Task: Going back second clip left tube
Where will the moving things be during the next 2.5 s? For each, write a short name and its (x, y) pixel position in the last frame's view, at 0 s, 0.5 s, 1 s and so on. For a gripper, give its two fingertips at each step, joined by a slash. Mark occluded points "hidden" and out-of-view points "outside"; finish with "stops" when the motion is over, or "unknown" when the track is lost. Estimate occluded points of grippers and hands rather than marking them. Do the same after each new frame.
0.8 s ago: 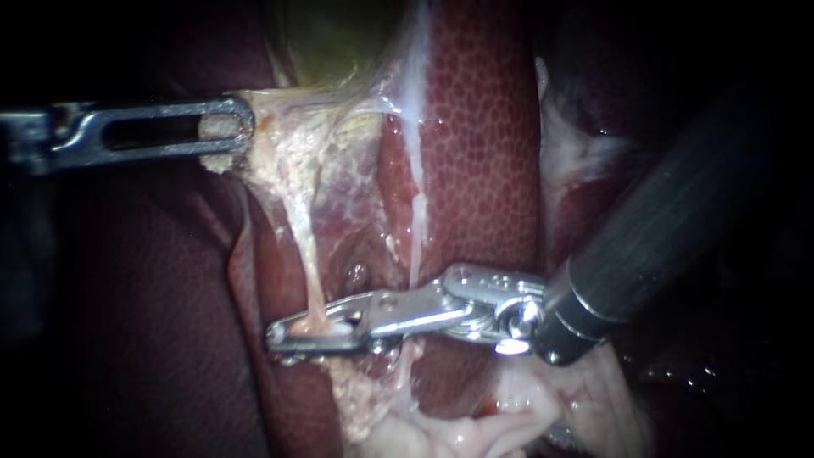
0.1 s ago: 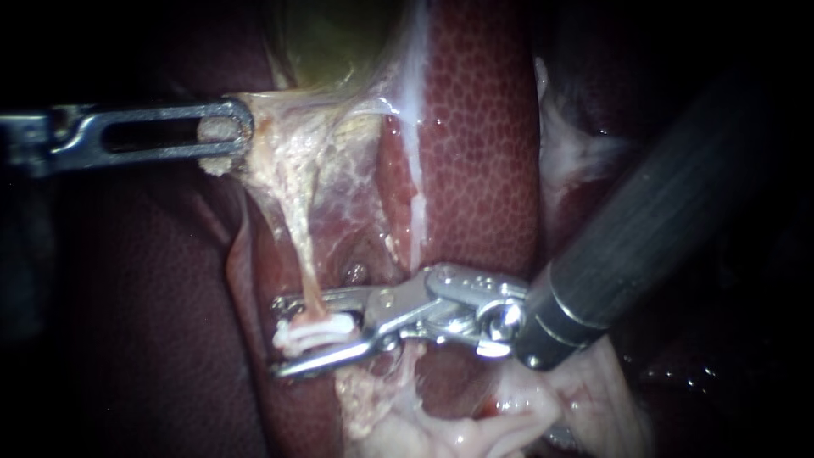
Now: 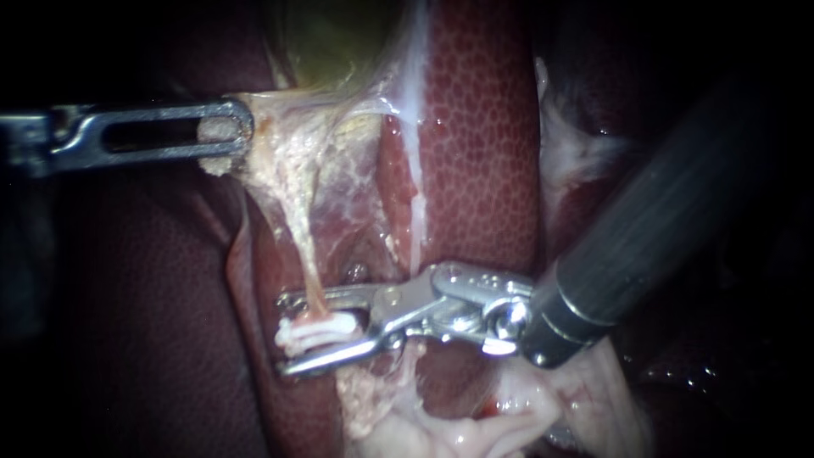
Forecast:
white surgical clip: (317, 328) (317, 327) (317, 326) (332, 330) (358, 335) (368, 335)
gallbladder neck with pale duct: (290, 167) (289, 168) (288, 169) (303, 176) (337, 190) (354, 196)
left gripper: (251, 127)/(247, 135) (249, 129)/(246, 136) (249, 129)/(245, 137) (267, 140)/(264, 148) (314, 165)/(310, 173) (341, 178)/(337, 186)
right gripper: (280, 302)/(279, 371) (324, 275)/(337, 343) (410, 236)/(421, 312) (471, 216)/(482, 297) (485, 220)/(496, 303) (485, 220)/(496, 303)

